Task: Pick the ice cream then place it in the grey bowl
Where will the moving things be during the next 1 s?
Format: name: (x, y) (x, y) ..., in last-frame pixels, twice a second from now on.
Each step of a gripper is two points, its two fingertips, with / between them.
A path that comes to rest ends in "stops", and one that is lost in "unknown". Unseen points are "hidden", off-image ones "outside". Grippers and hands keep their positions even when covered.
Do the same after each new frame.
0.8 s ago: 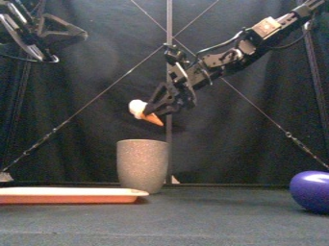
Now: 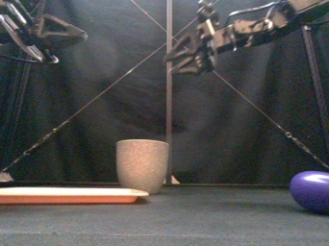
right gripper: (164, 60)/(170, 71) (243, 5)/(238, 25) (258, 15)/(248, 37)

